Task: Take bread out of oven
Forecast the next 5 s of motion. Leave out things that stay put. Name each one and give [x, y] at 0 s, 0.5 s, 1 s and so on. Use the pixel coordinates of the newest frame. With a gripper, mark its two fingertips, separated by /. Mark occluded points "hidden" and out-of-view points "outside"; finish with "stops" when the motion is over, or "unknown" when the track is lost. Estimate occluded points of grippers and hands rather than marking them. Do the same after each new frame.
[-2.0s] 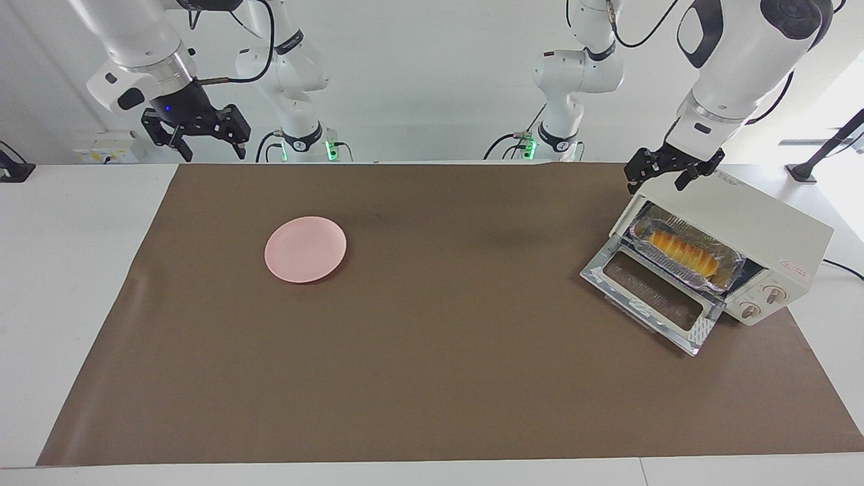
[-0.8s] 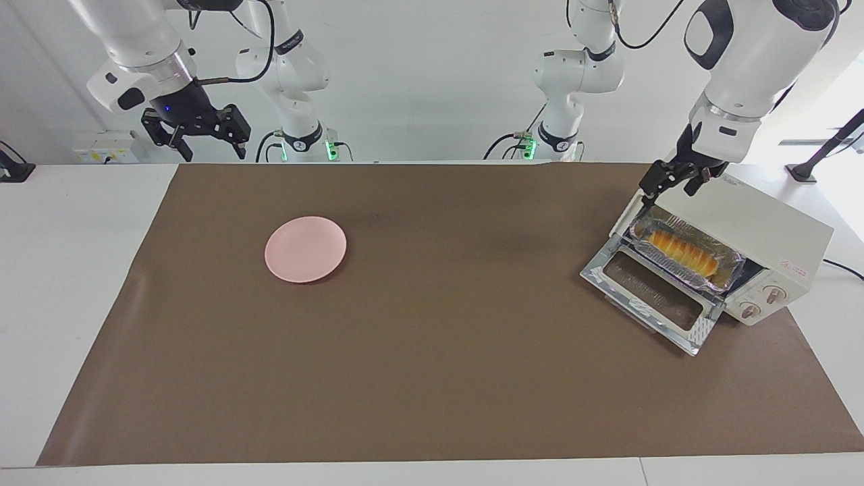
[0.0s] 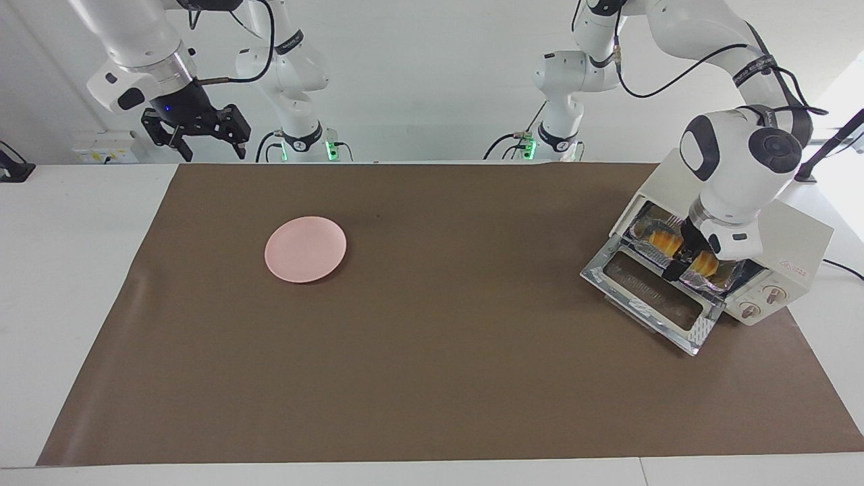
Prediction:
foil tray: [686, 250] [686, 250] [681, 253] [652, 264] [546, 260] [481, 260] [464, 261] stops
yellow bread loaf: [683, 252] [683, 252] [680, 255] [651, 270] [541, 268] [477, 267] [464, 269] stops
robot's left gripper: [672, 278]/[691, 249] [668, 285]/[682, 256] [664, 282]/[670, 268] [649, 282]/[649, 282] [515, 278]/[515, 278] [445, 264]/[446, 264] [433, 273]/[450, 271] [515, 262]/[553, 250] [594, 198]/[632, 185] [621, 185]/[660, 173] [623, 183]/[663, 173]
robot's right gripper: [191, 157]/[241, 156] [191, 157]/[241, 156] [191, 157]/[241, 156] [191, 157]/[241, 156] [191, 157]/[241, 156] [192, 157]/[241, 156] [192, 157]/[241, 155] [208, 158]/[259, 154] [287, 181]/[335, 175] [391, 218]/[432, 214] [434, 248]/[472, 248]

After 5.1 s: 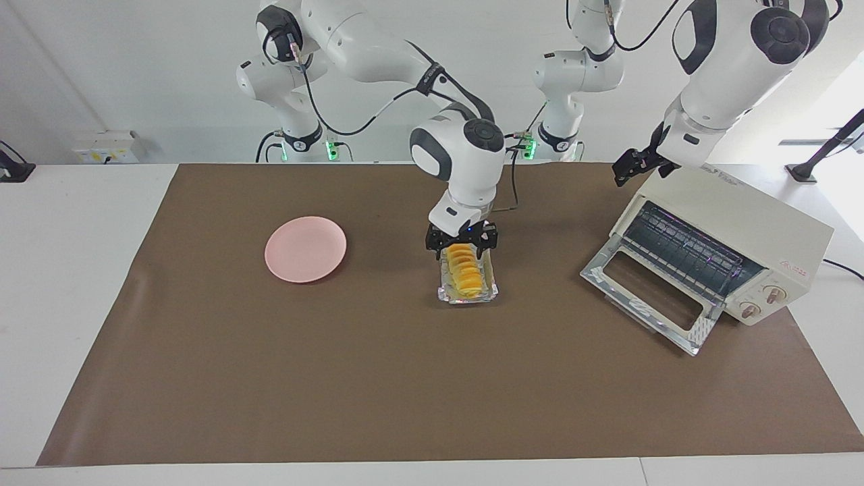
foil tray: [464, 261] [464, 261] [464, 261] [464, 261] [465, 261] [466, 266] [450, 268] [370, 281] [303, 303] [275, 326] [273, 340]
yellow bread loaf: [464, 269] [464, 269] [464, 269] [465, 269] [467, 269] [468, 274] [448, 276] [371, 291] [305, 312] [278, 335] [275, 347]
robot's right gripper: [438, 257]/[476, 256] [439, 270]/[476, 270] [420, 283]/[458, 284] [416, 287]/[450, 286] [434, 294]/[447, 293] [440, 294]/[442, 294] [417, 292]/[419, 292] [338, 310]/[340, 310] [259, 336]/[261, 336] [235, 357]/[237, 356] [235, 369]/[237, 369]

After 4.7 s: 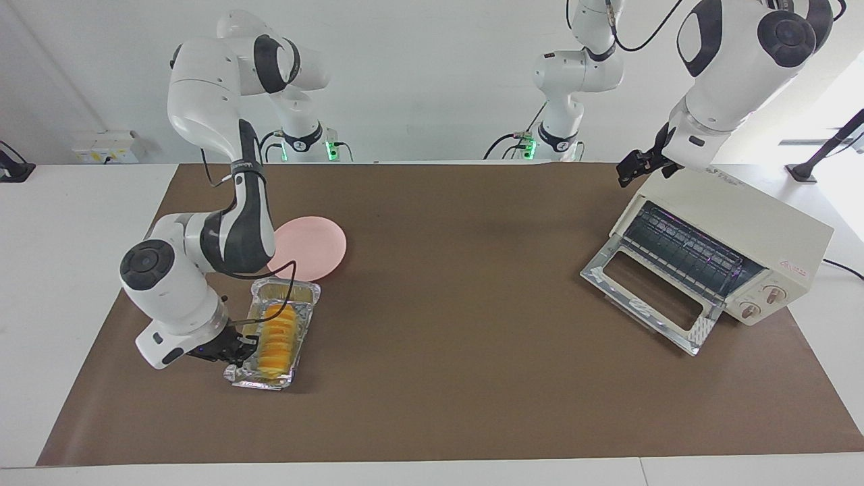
yellow bread loaf: [277, 342] [274, 352] [274, 354] [274, 355] [274, 355] [274, 355] [275, 354] [274, 344] [271, 307] [280, 265] [292, 248]
robot's right gripper: [236, 363]/[238, 363] [233, 371]/[236, 371] [217, 357]/[252, 356] [238, 354]/[282, 350] [248, 364]/[286, 361] [253, 366]/[290, 363] [265, 365]/[282, 363] [270, 355]/[273, 355] [260, 303]/[264, 303] [280, 259]/[283, 259] [294, 254]/[297, 254]

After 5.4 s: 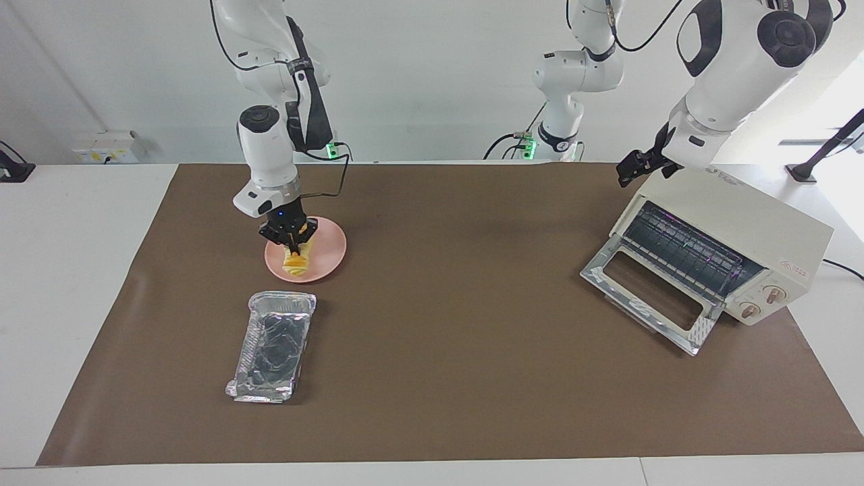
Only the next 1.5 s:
robot's right gripper: [296, 254]/[308, 253] [284, 249]/[321, 248] [255, 224]/[298, 223] [206, 190]/[257, 188]

